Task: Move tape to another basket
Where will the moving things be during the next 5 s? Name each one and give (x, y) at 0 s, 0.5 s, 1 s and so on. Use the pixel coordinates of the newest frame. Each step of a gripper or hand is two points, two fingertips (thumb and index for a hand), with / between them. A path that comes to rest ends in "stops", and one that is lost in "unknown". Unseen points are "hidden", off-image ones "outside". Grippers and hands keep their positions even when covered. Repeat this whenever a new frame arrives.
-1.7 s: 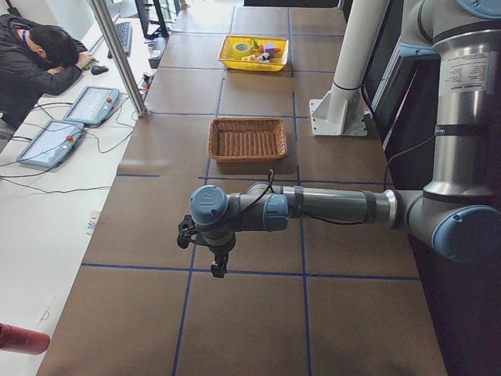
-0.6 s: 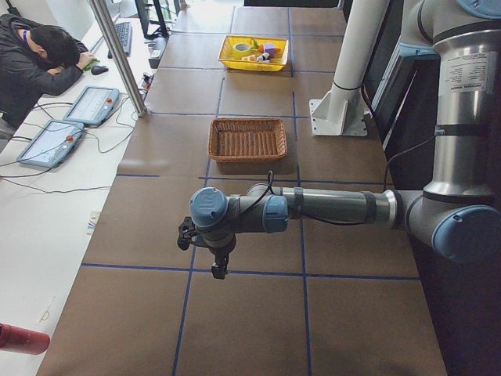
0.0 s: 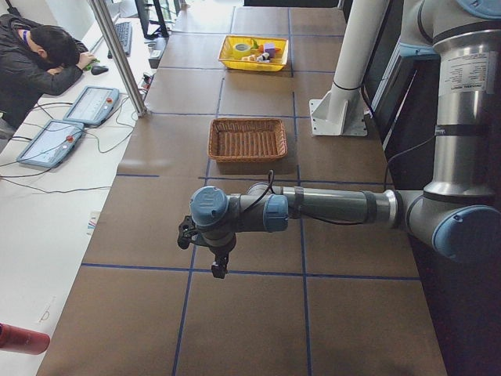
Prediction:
yellow tape roll: (241, 51) (241, 51) (241, 51) (241, 51) (241, 51) (241, 51) (241, 51) (241, 51) (239, 47) (236, 42) (231, 37)
robot's left gripper: (225, 271)/(231, 243) (225, 271)/(232, 243) (225, 270)/(232, 242) (225, 267)/(232, 239) (225, 267)/(232, 239) (225, 265)/(232, 237) (224, 263)/(232, 235) (223, 260)/(231, 232) (223, 259)/(231, 231) (223, 257)/(230, 229) (221, 251)/(230, 224)
robot's right gripper: (250, 3)/outside (247, 1)/outside (242, 8)/(243, 3) (242, 25)/(243, 19) (242, 39)/(243, 32) (240, 46)/(242, 39) (242, 50)/(244, 42) (244, 52)/(245, 44) (245, 52)/(245, 49) (242, 49)/(242, 47) (232, 37)/(233, 36)

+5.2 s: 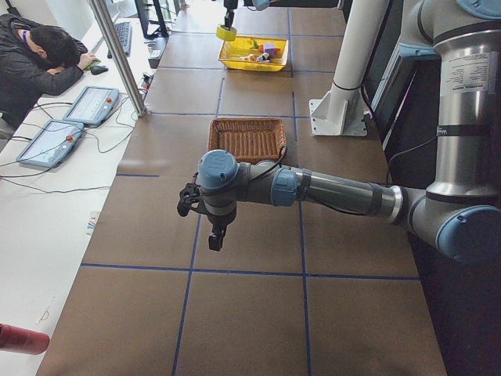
yellow tape roll: (226, 33) (228, 36) (233, 39) (240, 42) (254, 45) (268, 47) (281, 46) (285, 51) (288, 55) stops
person's hand: (88, 55)/(95, 58) (77, 49)/(86, 55) (69, 46)/(76, 47) (63, 45)/(67, 37) (64, 45)/(68, 37) (65, 45)/(70, 38) (63, 44)/(74, 42) (63, 43)/(73, 43) (63, 42)/(73, 44) (64, 40)/(74, 42) (67, 41)/(76, 43)
robot's left gripper: (219, 245)/(228, 218) (221, 215)/(226, 188) (226, 186)/(227, 159) (236, 161)/(235, 137) (246, 138)/(242, 114) (259, 110)/(253, 87) (271, 83)/(266, 61) (281, 69)/(274, 47) (285, 63)/(278, 42) stops
robot's right gripper: (229, 36)/(229, 35) (230, 41)/(231, 41) (234, 48)/(236, 50) (241, 51)/(242, 53) (253, 54)/(254, 56) (269, 57)/(270, 60) (283, 57)/(283, 60) (288, 60)/(288, 63) (288, 66)/(289, 69) stops

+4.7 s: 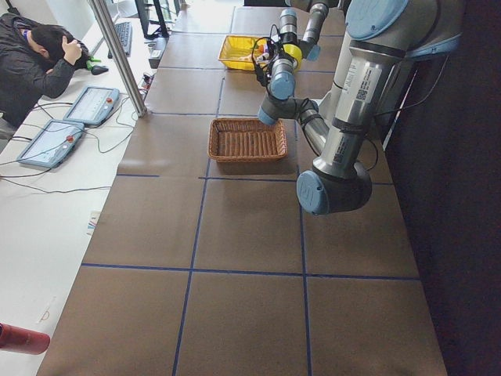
yellow tape roll: (290, 56) (290, 57) (290, 58) (284, 65) (276, 73) (268, 86) (262, 102) (258, 114) (254, 126) (252, 137) (251, 142)
person's hand: (64, 40)/(74, 42) (68, 42)/(76, 43) (72, 44)/(78, 45) (71, 45)/(75, 44) (68, 46)/(69, 41) (58, 44)/(58, 36) (44, 40)/(44, 31) (37, 39)/(39, 31) (31, 39)/(33, 31) (26, 38)/(30, 31) (24, 38)/(29, 31)
robot's left gripper: (286, 60)/(279, 40) (288, 61)/(280, 41) (287, 54)/(283, 44) (286, 50)/(286, 50) (272, 62)/(271, 62) (262, 78)/(262, 78) (259, 94)/(259, 94) (253, 109)/(253, 108) (253, 121)/(253, 121) (254, 132)/(254, 132) (250, 135)/(251, 129)
robot's right gripper: (290, 69)/(290, 72) (290, 70)/(290, 73) (290, 66)/(292, 75) (289, 60)/(292, 75) (282, 60)/(284, 74) (250, 53)/(252, 61) (224, 38)/(226, 40) (218, 37)/(218, 33) (229, 25)/(227, 18) (236, 14)/(234, 8) (241, 11)/(240, 5)

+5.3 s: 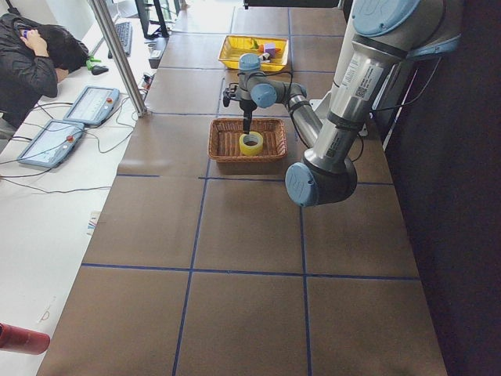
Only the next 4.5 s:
person's hand: (23, 38)/(29, 31) (22, 38)/(29, 31) (22, 38)/(29, 31) (22, 38)/(29, 31) (22, 38)/(29, 31) (22, 38)/(29, 31) (22, 38)/(29, 31) (21, 38)/(27, 31) (18, 36)/(22, 30) (16, 35)/(19, 29)
robot's left gripper: (247, 134)/(249, 121) (236, 136)/(240, 121) (224, 162)/(230, 144) (204, 206)/(215, 186) (206, 243)/(218, 219) (221, 279)/(230, 250) (225, 285)/(233, 256) stops

